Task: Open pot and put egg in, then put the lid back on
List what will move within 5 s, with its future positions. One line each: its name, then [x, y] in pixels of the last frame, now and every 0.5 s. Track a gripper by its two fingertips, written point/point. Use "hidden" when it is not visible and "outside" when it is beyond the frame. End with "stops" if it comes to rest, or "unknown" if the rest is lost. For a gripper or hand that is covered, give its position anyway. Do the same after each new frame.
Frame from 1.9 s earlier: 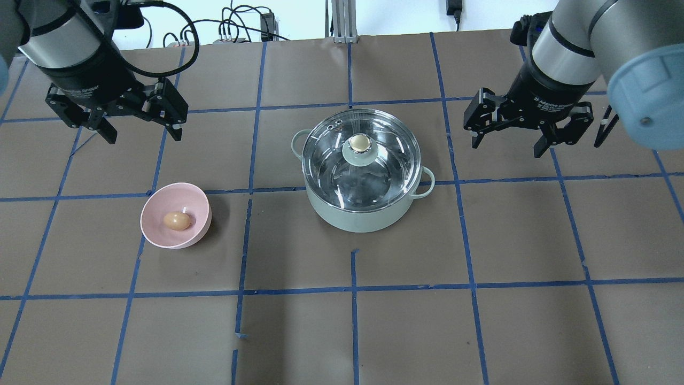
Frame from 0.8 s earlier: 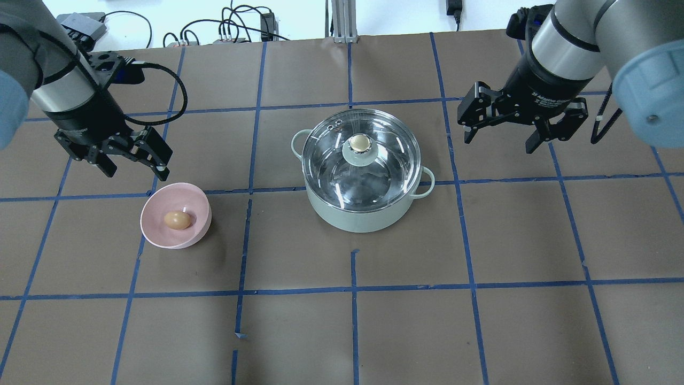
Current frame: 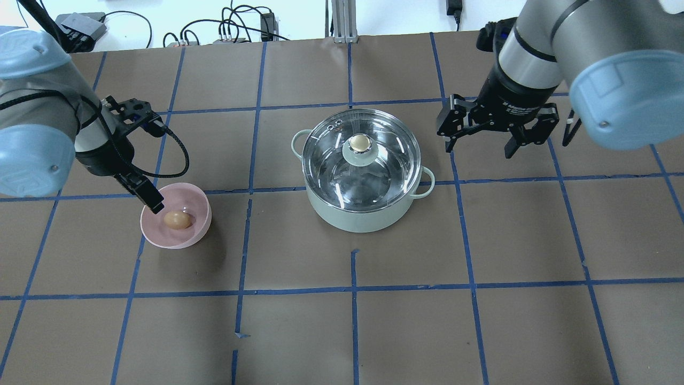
glass pot lid with knob: [361, 159] [361, 159] [361, 159] [361, 159] [361, 159] [361, 159] [361, 159] [362, 158] [366, 154] [398, 143] [440, 138]
robot's left gripper: [129, 187]/[157, 210] [142, 194]/[158, 225] [153, 202]/[162, 236] [160, 206]/[164, 242] [166, 203]/[165, 239] [173, 201]/[172, 236] [175, 199]/[174, 235] [177, 200]/[176, 236] [178, 202]/[176, 237] [179, 205]/[178, 238] [181, 213]/[180, 232]
robot's right gripper: [449, 149]/[504, 154] [379, 146]/[426, 151] [342, 135]/[387, 141] [340, 143]/[380, 148] [343, 144]/[379, 149] [344, 145]/[378, 150] [348, 148]/[374, 151] [350, 147]/[373, 150] [353, 139]/[378, 142] [381, 127]/[407, 130] [432, 119]/[459, 123]

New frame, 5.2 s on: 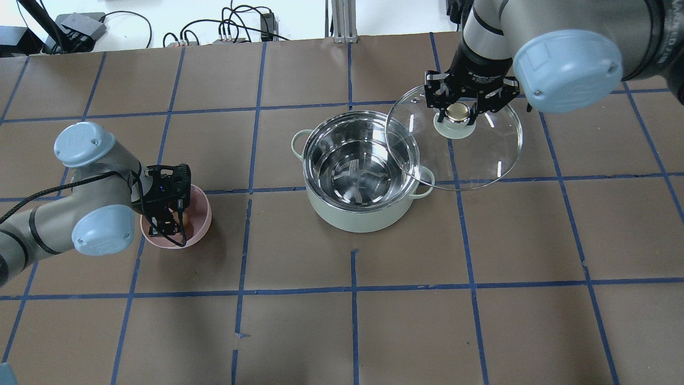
glass pot lid with knob: [454, 137] [475, 144] [488, 148] [489, 155] [489, 157] [490, 157] [490, 157] [495, 156] stops
brown egg: [177, 220] [177, 219] [173, 212] [175, 194] [209, 164] [264, 145] [314, 135] [340, 137] [353, 142] stops
robot's left gripper: [179, 214]/[179, 232] [177, 213]/[176, 231] [172, 207]/[172, 225] [169, 189]/[172, 207] [207, 157]/[216, 174] [263, 132]/[278, 144] [315, 124]/[333, 133] [339, 127]/[358, 134] [348, 132]/[367, 139] stops
robot's right gripper: [441, 119]/[468, 122] [465, 129]/[492, 130] [476, 133]/[504, 133] [477, 140]/[504, 140] [476, 141]/[504, 142] [477, 142]/[504, 142] [478, 142]/[505, 142] [481, 141]/[508, 141] [488, 139]/[516, 139] stops

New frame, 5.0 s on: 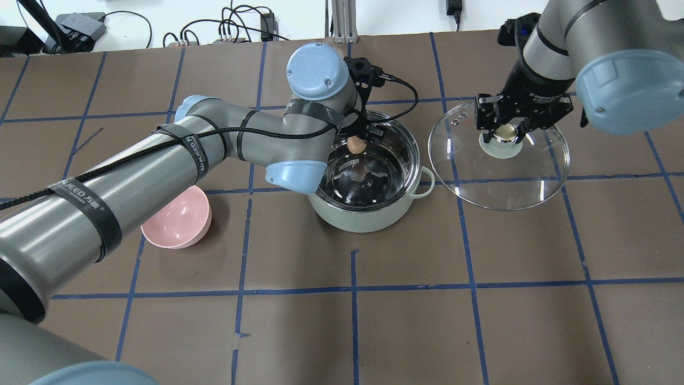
glass pot lid with knob: [499, 155] [498, 159] [496, 158] [469, 156] [405, 155] [359, 158] stops
robot's left gripper: [349, 134]/[368, 141] [338, 124]/[368, 135] [297, 125]/[332, 136] [201, 133]/[246, 139] [144, 126]/[201, 130] [137, 135]/[197, 136] [134, 138]/[195, 139] stops
robot's right gripper: [487, 140]/[515, 140] [487, 144]/[514, 145] [486, 142]/[513, 143] [461, 141]/[489, 144] [381, 135]/[407, 139] [345, 139]/[369, 144] [345, 141]/[369, 146] [346, 145]/[370, 149] [347, 149]/[371, 153] stops

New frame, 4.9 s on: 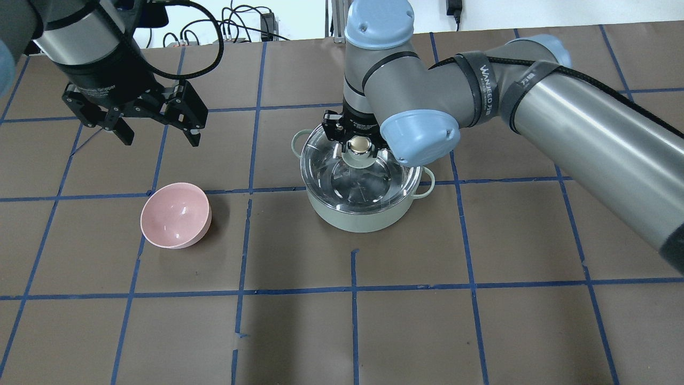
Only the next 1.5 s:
robot's right gripper: [347, 150]/[373, 155] [344, 145]/[379, 151] [366, 118]/[407, 126] [409, 117]/[463, 124]

